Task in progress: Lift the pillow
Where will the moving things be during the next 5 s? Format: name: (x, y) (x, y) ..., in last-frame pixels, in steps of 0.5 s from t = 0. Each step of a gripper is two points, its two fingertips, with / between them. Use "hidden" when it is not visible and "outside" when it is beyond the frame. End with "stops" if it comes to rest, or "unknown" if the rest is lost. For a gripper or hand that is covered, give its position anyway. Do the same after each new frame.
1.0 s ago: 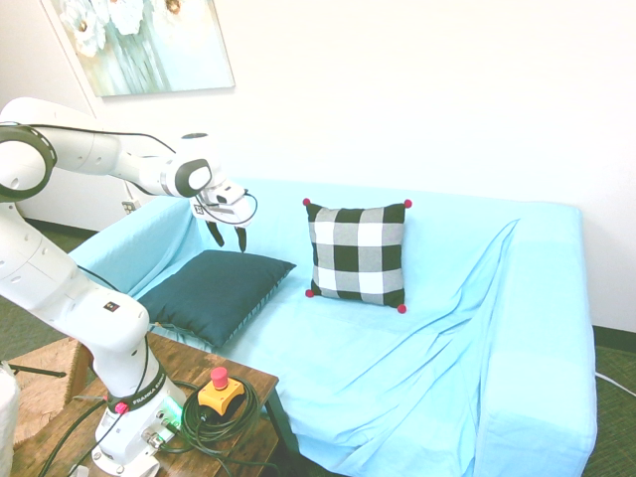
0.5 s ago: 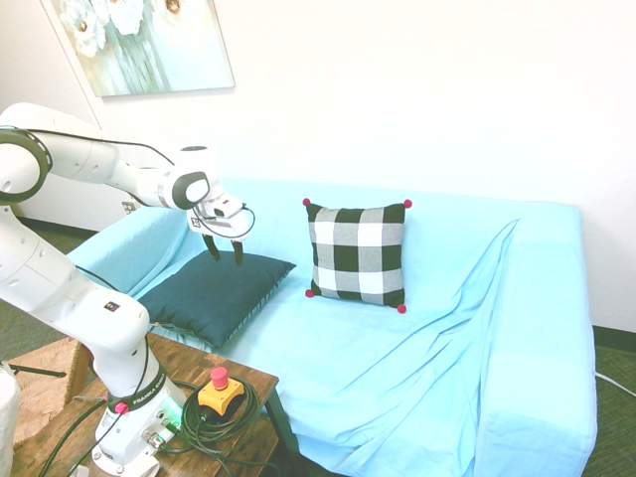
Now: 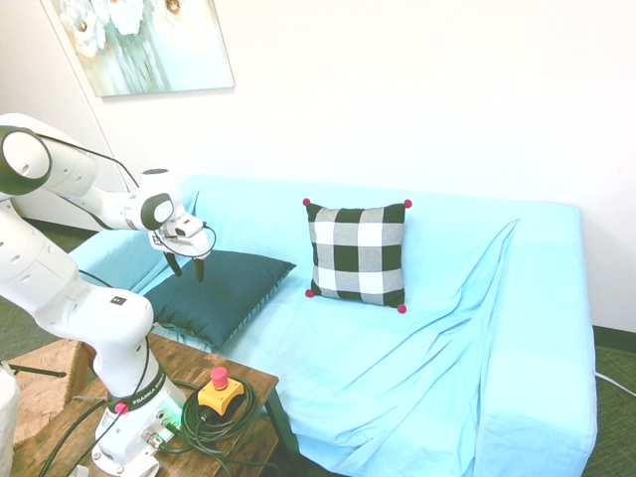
teal striped pillow: (216, 293) (216, 293) (216, 293) (216, 293) (217, 291) (219, 284) (221, 266) (234, 247) (241, 236) (246, 231) (250, 226)
gripper: (199, 281)/(180, 277) (174, 314)/(155, 309) (171, 337)/(153, 330) (178, 347)/(160, 339) (190, 339)/(173, 331) (200, 322)/(183, 314) (212, 276)/(195, 270) (221, 238)/(204, 234) (233, 215)/(217, 212) (243, 201)/(227, 198) (245, 191)/(229, 189)

